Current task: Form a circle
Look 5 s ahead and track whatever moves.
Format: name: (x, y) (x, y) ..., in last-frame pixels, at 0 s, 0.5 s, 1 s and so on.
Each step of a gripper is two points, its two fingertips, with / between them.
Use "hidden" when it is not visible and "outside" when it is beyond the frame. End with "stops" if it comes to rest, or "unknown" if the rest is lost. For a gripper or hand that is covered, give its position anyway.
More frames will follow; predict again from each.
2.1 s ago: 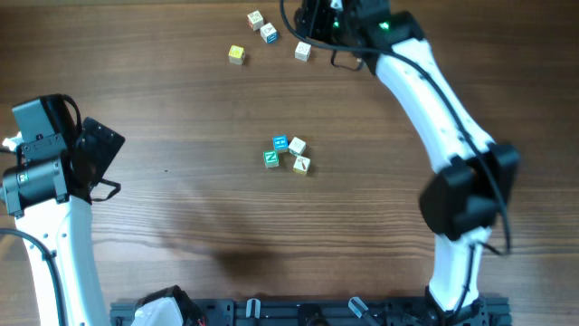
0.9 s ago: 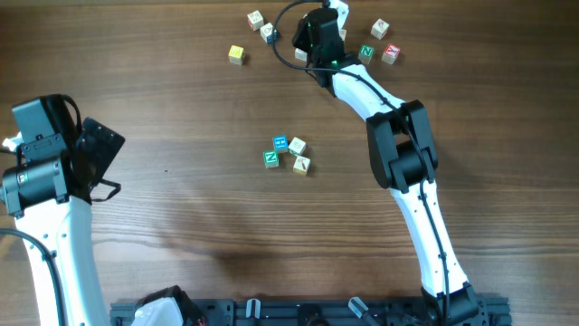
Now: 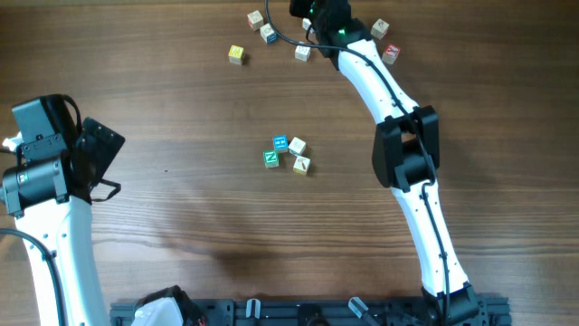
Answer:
white letter block: (309, 24) hidden (320, 20) (322, 26) (323, 32) (324, 34) hidden hidden hidden hidden (330, 51)
robot's right gripper: outside (306, 26)/(307, 26) outside (314, 15)/(314, 15) (320, 43)/(320, 43) (307, 20)/(329, 21) (307, 20)/(327, 22) (315, 30)/(329, 31) (330, 20)/(346, 21) outside (319, 43)/(337, 45)

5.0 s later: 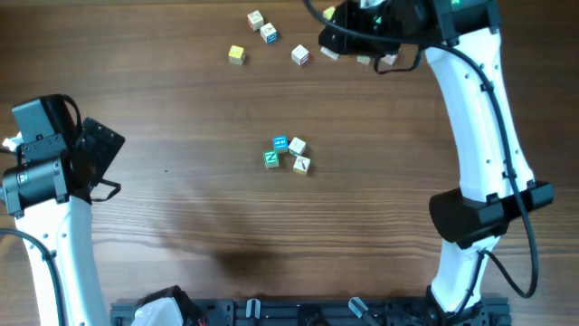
white letter block: (330, 51) (304, 97) hidden hidden (289, 181) hidden hidden hidden hidden hidden hidden
robot's right gripper: (319, 43)/(337, 45) (291, 92)/(309, 90) (281, 105)/(298, 100) (296, 135)/(314, 130) (280, 187)/(294, 181) (276, 191)/(288, 182) (273, 188)/(286, 179) (278, 192)/(290, 183) (273, 187)/(285, 177) (269, 187)/(285, 175) (270, 189)/(291, 175)

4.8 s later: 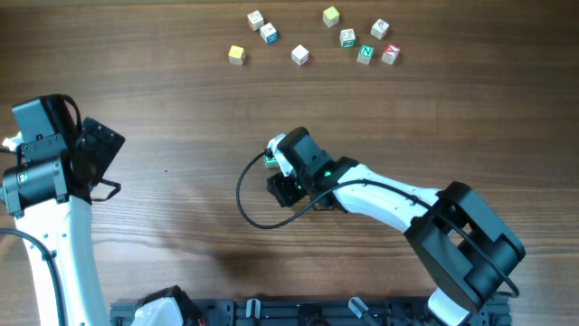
robot's right gripper: (270, 189)/(288, 177) (265, 192)/(304, 184) (268, 197)/(303, 200) (270, 189)/(291, 192) (274, 188)/(288, 190) (274, 183)/(285, 185) (276, 177)/(287, 179) (273, 175)/(289, 178) (280, 180)/(297, 183) (293, 190)/(294, 190) (289, 184)/(290, 184)

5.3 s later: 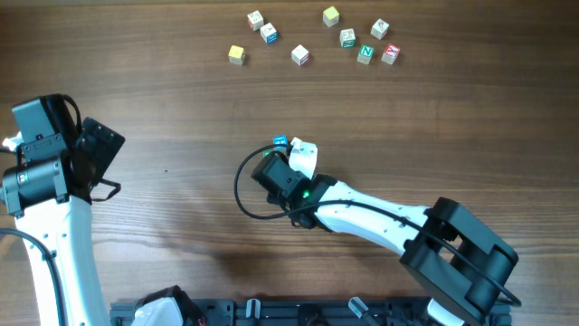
robot's right gripper: (287, 183)/(288, 183) (286, 181)/(286, 181) (299, 187)/(299, 188) (295, 180)/(296, 180) (283, 184)/(284, 184) (278, 187)/(278, 187) (276, 183)/(276, 183) (267, 169)/(268, 169) (306, 176)/(306, 176) (325, 160)/(326, 161) (316, 167)/(316, 168)

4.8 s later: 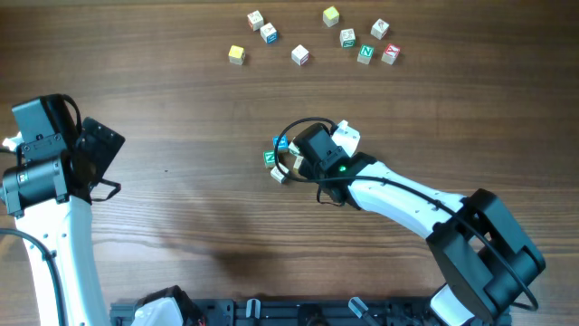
robot's right gripper: (318, 164)/(318, 164) (313, 170)/(314, 170) (311, 171)/(311, 171) (310, 171)/(310, 171) (309, 170)/(310, 170) (304, 187)/(305, 188) (274, 182)/(275, 182) (274, 185)/(275, 185) (276, 186)/(276, 186) stops

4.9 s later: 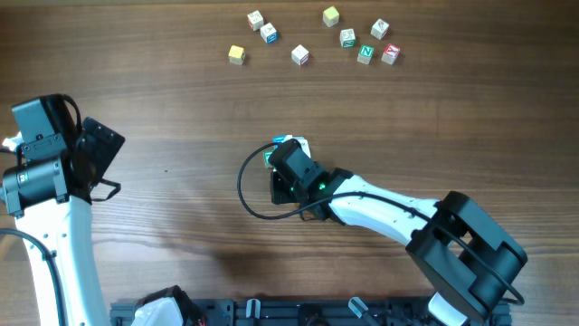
robot's right gripper: (280, 183)/(280, 183) (296, 195)/(296, 195) (312, 175)/(313, 175) (311, 173)/(311, 173) (313, 174)/(313, 174) (312, 169)/(313, 169) (309, 170)/(310, 170) (310, 172)/(310, 172) (309, 183)/(309, 184) (285, 183)/(285, 183) (279, 187)/(279, 187)

